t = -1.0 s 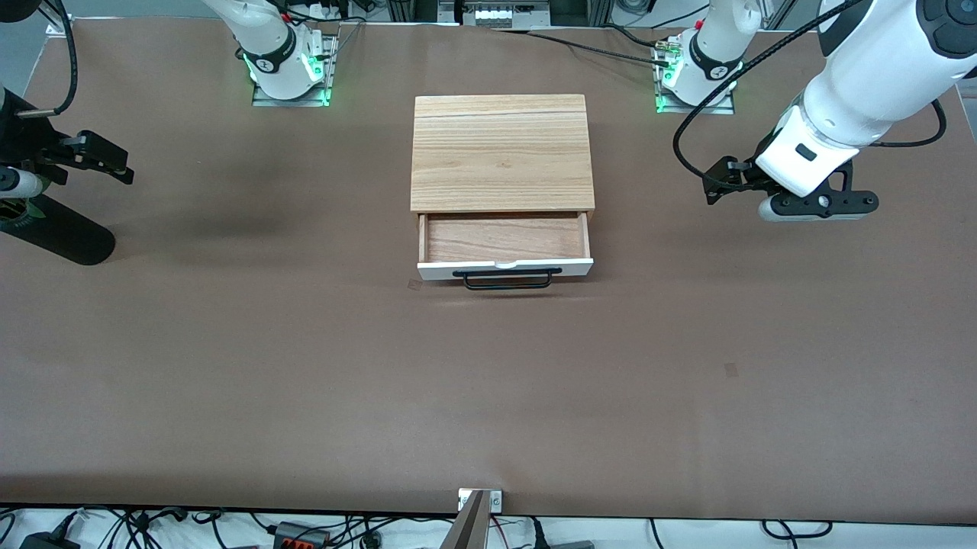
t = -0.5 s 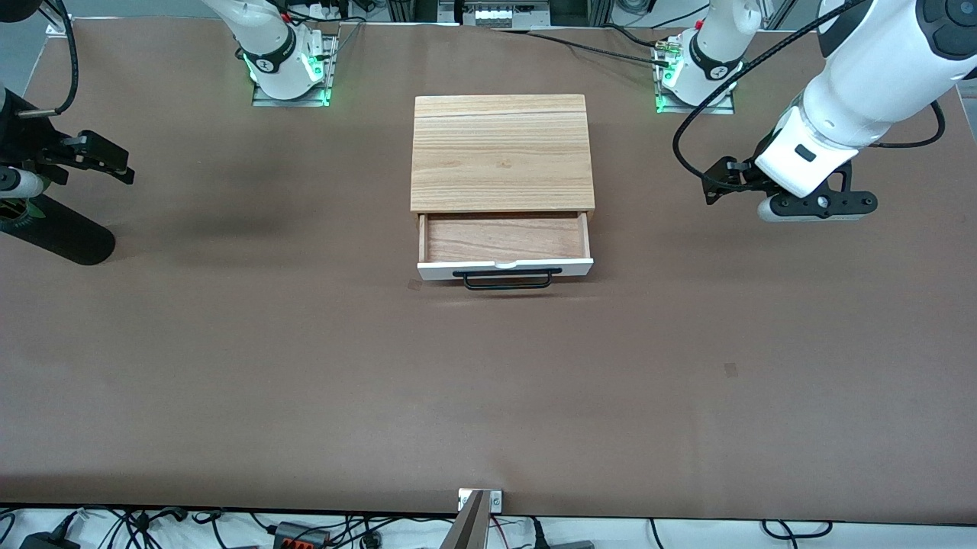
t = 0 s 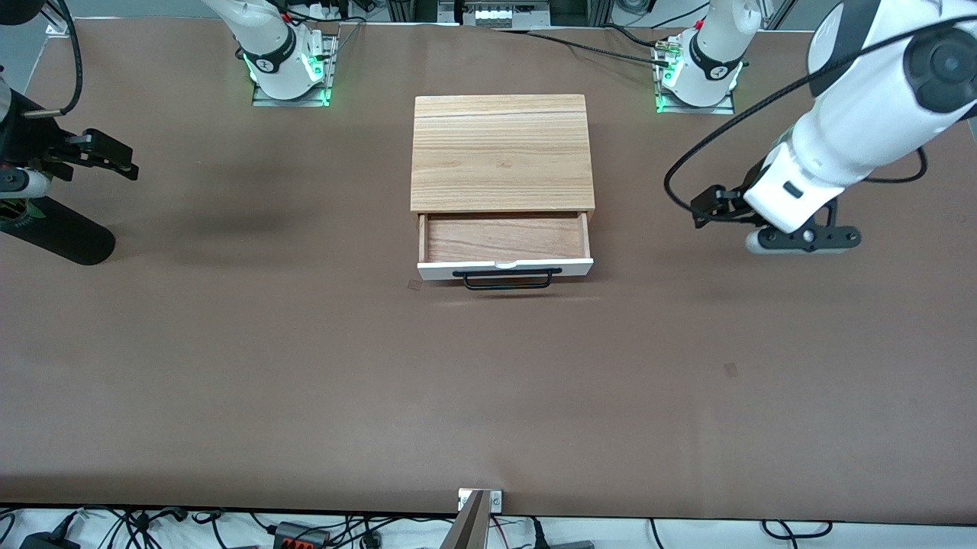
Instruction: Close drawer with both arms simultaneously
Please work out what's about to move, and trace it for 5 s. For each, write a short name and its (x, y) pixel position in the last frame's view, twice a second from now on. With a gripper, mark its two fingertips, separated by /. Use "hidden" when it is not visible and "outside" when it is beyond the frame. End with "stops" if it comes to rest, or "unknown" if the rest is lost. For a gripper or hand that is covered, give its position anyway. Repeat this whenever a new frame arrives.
white-front drawer with black handle: (505, 249) (505, 249) (505, 249) (505, 249) (505, 249) (505, 244) (504, 233) (504, 227) stops
robot's left gripper: (697, 223)/(752, 222) (650, 255)/(702, 256) (609, 294)/(655, 296) (587, 289)/(632, 293) (581, 276)/(625, 281) (578, 265)/(622, 270) (567, 241)/(610, 247) (565, 228)/(607, 235) (567, 226)/(609, 233) (559, 222)/(601, 228) (592, 264)/(637, 267)
robot's right gripper: (74, 175)/(134, 175) (147, 195)/(200, 190) (254, 286)/(297, 278) (343, 321)/(384, 317) (398, 311)/(439, 310) (409, 294)/(448, 293) (406, 260)/(446, 259) (405, 240)/(446, 238) (405, 235)/(446, 232) (403, 232)/(444, 229) (389, 244)/(435, 239)

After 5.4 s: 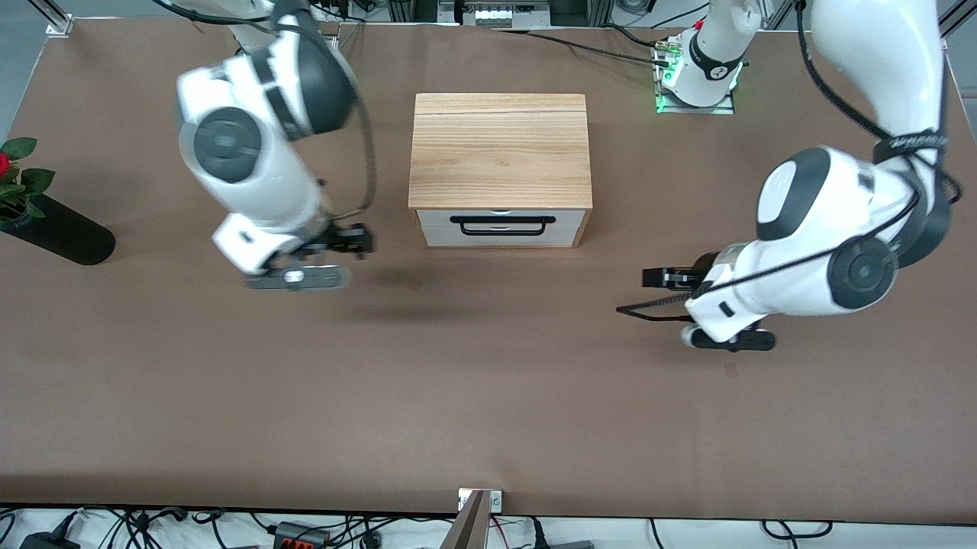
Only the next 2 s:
robot's left gripper: (645, 280)/(693, 282) (706, 274)/(760, 274) (730, 231)/(790, 231) (724, 199)/(781, 198) (724, 200)/(781, 199)
robot's right gripper: (307, 255)/(360, 254) (164, 231)/(224, 238) (104, 233)/(164, 233) (94, 215)/(152, 215) (83, 177)/(142, 177)

